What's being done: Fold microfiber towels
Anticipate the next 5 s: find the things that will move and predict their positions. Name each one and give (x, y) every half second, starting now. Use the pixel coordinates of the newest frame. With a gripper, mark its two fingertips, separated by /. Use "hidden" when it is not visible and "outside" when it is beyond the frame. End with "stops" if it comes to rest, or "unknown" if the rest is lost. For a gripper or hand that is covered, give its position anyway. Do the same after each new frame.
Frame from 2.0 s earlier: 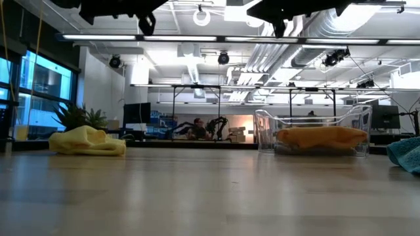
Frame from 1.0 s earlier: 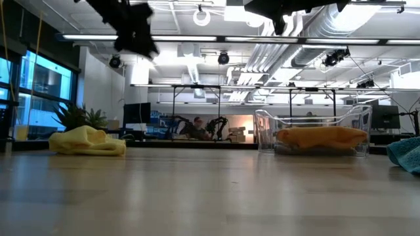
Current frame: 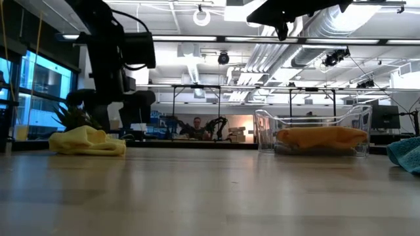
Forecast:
yellow microfiber towel: (87, 142) (87, 142) (87, 142) (87, 142) (87, 142) (87, 142) (87, 142) (91, 140) (95, 139) (110, 133) (133, 123)
robot's left gripper: (109, 130)/(126, 132) (107, 134)/(121, 135) (105, 143)/(116, 144) (106, 142)/(114, 143) (107, 140)/(114, 141) (107, 140)/(114, 141) (107, 141)/(114, 142) (106, 147)/(112, 148) (111, 143)/(112, 143) (138, 90)/(138, 90) (168, 72)/(168, 72)
robot's right gripper: (246, 19)/(246, 19) (247, 23)/(247, 23) (248, 25)/(248, 25) (248, 26)/(248, 26) (248, 26)/(248, 26) (248, 26)/(248, 26) (248, 26)/(248, 26) (248, 26)/(248, 26) (248, 26)/(248, 26) (248, 26)/(248, 26) (243, 29)/(243, 29)

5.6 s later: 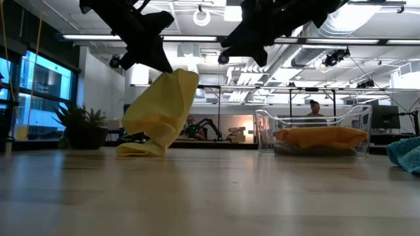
yellow microfiber towel: (160, 112) (161, 113) (165, 103) (174, 95) (177, 92) (178, 91) (178, 90) (184, 92) (193, 95) (202, 98) (193, 82)
robot's left gripper: (171, 73)/(171, 73) (171, 73)/(171, 73) (177, 58)/(177, 58) (183, 45)/(183, 45) (186, 43)/(186, 42) (187, 39)/(187, 39) (186, 39)/(186, 39) (186, 39)/(186, 39) (188, 41)/(188, 41) (171, 54)/(171, 54) (154, 20)/(154, 20)
robot's right gripper: (222, 47)/(224, 55) (220, 43)/(223, 54) (227, 46)/(226, 56) (218, 57)/(218, 63) (200, 73)/(207, 77) (196, 74)/(203, 78) (199, 75)/(200, 75) (206, 73)/(206, 73) (233, 73)/(233, 73) (249, 67)/(249, 67) (249, 28)/(249, 28)

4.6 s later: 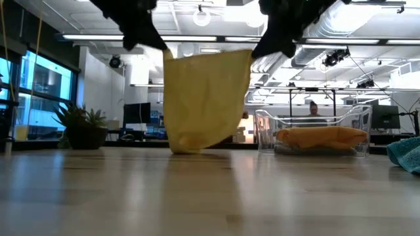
yellow microfiber towel: (203, 98) (190, 77) (193, 87) (193, 90) (168, 97) (142, 104) (144, 104) (159, 103) (156, 100) stops
robot's left gripper: (165, 49)/(165, 49) (153, 15)/(153, 15) (143, 31)/(143, 31) (142, 39)/(142, 39) (138, 32)/(138, 32) (145, 30)/(145, 30) (155, 26)/(155, 26) (159, 15)/(159, 15) (160, 12)/(160, 12) stops
robot's right gripper: (252, 58)/(252, 58) (247, 22)/(247, 22) (251, 31)/(251, 31) (253, 34)/(253, 34) (253, 36)/(253, 36) (246, 44)/(246, 44) (213, 68)/(216, 78) (185, 104)/(192, 107) (182, 113)/(190, 113) (180, 117)/(185, 117) (180, 126)/(183, 127)

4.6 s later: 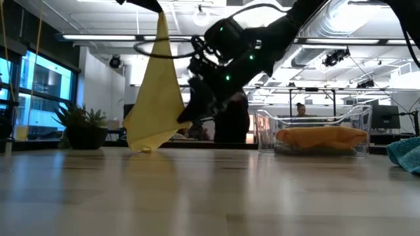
yellow microfiber towel: (156, 100) (155, 100) (174, 98) (186, 94) (192, 99) (200, 111) (202, 125) (198, 133) (193, 134) (187, 127) (197, 131)
robot's left gripper: (161, 11)/(161, 11) (160, 11)/(160, 11) (157, 15)/(157, 15) (154, 27)/(154, 27) (154, 32)/(154, 32) (155, 67)/(155, 67) (146, 88)/(146, 88) (128, 108)/(128, 108) (92, 136)/(92, 136) (50, 121)/(50, 121) (123, 106)/(123, 106)
robot's right gripper: (180, 120)/(183, 121) (183, 126)/(184, 126) (217, 87)/(217, 88) (239, 55)/(239, 55) (243, 53)/(243, 53) (246, 72)/(246, 72) (261, 101)/(261, 101) (277, 121)/(277, 121) (287, 127)/(287, 127) (308, 89)/(308, 89) (288, 104)/(288, 104)

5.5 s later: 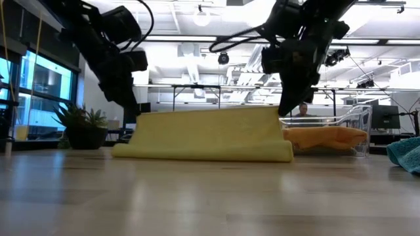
yellow microfiber towel: (205, 136) (206, 138) (207, 143) (208, 149) (208, 153) (207, 153) (207, 153) (207, 153) (199, 152) (171, 152) (154, 151)
robot's left gripper: (138, 115)/(138, 115) (139, 119)/(139, 119) (134, 122)/(135, 122) (156, 100)/(158, 98) (165, 134)/(164, 133) (142, 152)/(142, 152) (150, 119)/(150, 119) (169, 141)/(169, 141) (148, 160)/(148, 160) (130, 153)/(130, 153) (105, 143)/(105, 143)
robot's right gripper: (282, 115)/(282, 115) (281, 116)/(281, 116) (279, 115)/(280, 117) (279, 107)/(286, 114) (271, 102)/(281, 116) (278, 124)/(283, 128) (266, 129)/(267, 129) (279, 143)/(279, 143) (268, 157)/(268, 157) (262, 135)/(262, 135) (267, 125)/(267, 125)

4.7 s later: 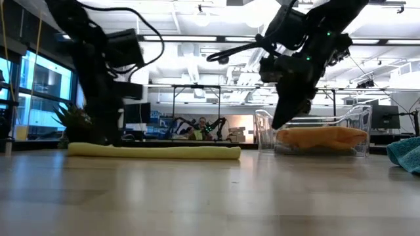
yellow microfiber towel: (154, 151) (154, 151) (154, 151) (154, 151) (154, 151) (154, 151) (168, 150) (213, 151) (207, 148) (197, 146) (189, 146)
robot's left gripper: (118, 147)/(118, 147) (117, 124)/(117, 124) (123, 115)/(123, 115) (123, 115)/(123, 115) (124, 115)/(124, 115) (128, 112)/(128, 112) (130, 111)/(130, 111) (149, 102)/(149, 102) (155, 128)/(155, 128) (131, 147)/(131, 147) (135, 159)/(135, 159)
robot's right gripper: (273, 128)/(273, 128) (255, 118)/(255, 118) (245, 114)/(259, 126) (224, 140)/(248, 158) (214, 148)/(239, 162) (212, 153)/(227, 163) (234, 164)/(236, 165) (277, 152)/(277, 152) (252, 129)/(252, 129) (232, 120)/(232, 120) (210, 120)/(210, 120)

